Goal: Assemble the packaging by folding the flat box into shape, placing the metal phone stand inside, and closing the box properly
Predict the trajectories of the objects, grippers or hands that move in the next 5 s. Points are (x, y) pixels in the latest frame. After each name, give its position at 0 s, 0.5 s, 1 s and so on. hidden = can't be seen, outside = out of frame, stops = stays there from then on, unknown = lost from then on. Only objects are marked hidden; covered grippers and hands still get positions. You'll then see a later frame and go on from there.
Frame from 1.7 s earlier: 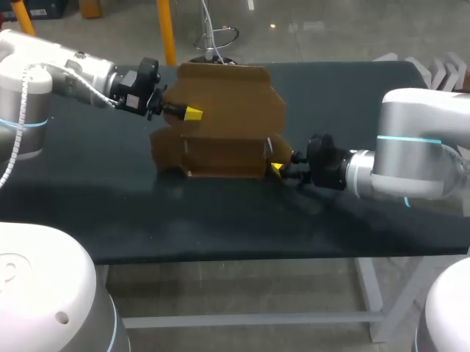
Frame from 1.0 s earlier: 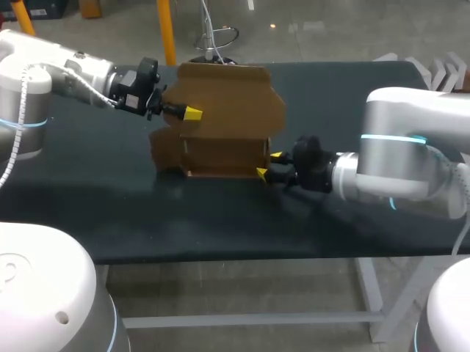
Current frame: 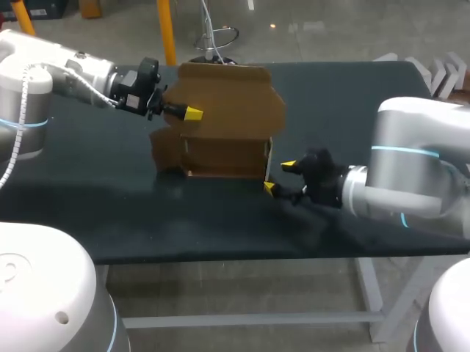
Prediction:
robot's right gripper: (279, 176) (293, 183) (304, 175) (289, 167) (279, 164) (271, 162) (267, 162) (266, 161) (264, 157) (263, 155) (261, 152)

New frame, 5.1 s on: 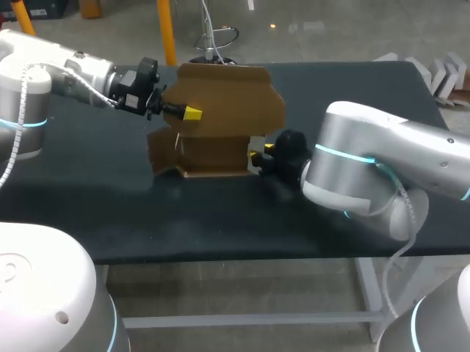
brown cardboard box: (218, 125) (217, 125) (218, 126) (225, 137) (235, 151) (247, 150) (254, 146) (257, 141) (255, 135) (257, 131) (254, 135)
robot's left gripper: (195, 113) (195, 113) (195, 113) (181, 110) (171, 117) (164, 120) (157, 120) (153, 122) (154, 122) (150, 131) (142, 144)
robot's right gripper: (261, 151) (262, 151) (263, 151) (268, 155) (277, 153) (283, 153) (282, 153) (284, 154) (283, 153) (292, 160) (298, 173)

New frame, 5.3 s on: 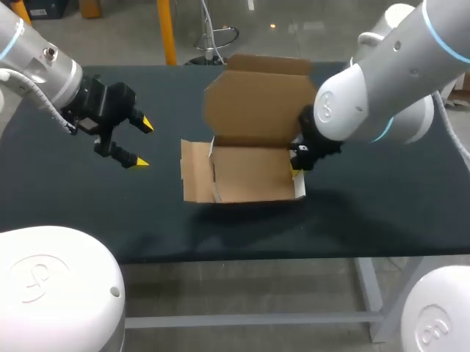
brown cardboard box: (252, 137) (243, 142) (238, 153) (239, 158) stops
robot's right gripper: (298, 172) (294, 176) (292, 185) (293, 190) (291, 190) (289, 187) (289, 186) (289, 184) (288, 186) stops

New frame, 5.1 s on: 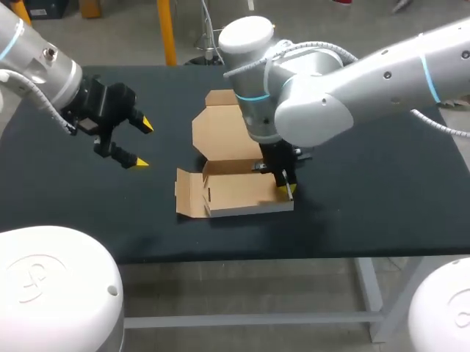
brown cardboard box: (239, 158) (231, 158) stops
robot's left gripper: (143, 145) (143, 145) (143, 145) (143, 145) (146, 145) (144, 160) (146, 165) (146, 171) (155, 181) (165, 189) (172, 184)

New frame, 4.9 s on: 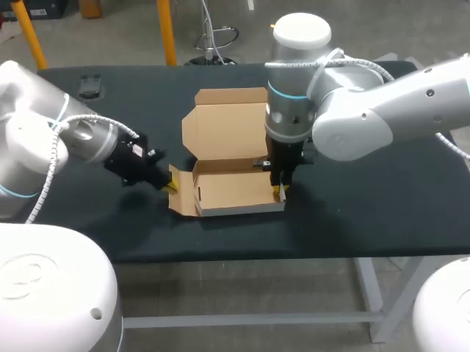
robot's left gripper: (171, 185) (181, 176) (189, 173) (158, 172) (146, 182) (148, 190) (163, 193) (174, 186) (182, 181) (191, 180) (195, 179)

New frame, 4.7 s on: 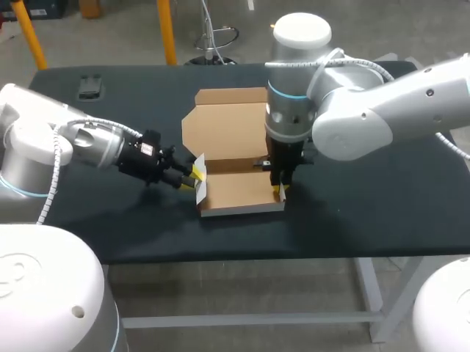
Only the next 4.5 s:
robot's left gripper: (193, 180) (197, 179) (199, 181) (200, 184) (200, 186) stops
robot's right gripper: (282, 187) (282, 187) (282, 187) (282, 187) (282, 187) (282, 187) (282, 187) (278, 183) (289, 175) (297, 179)

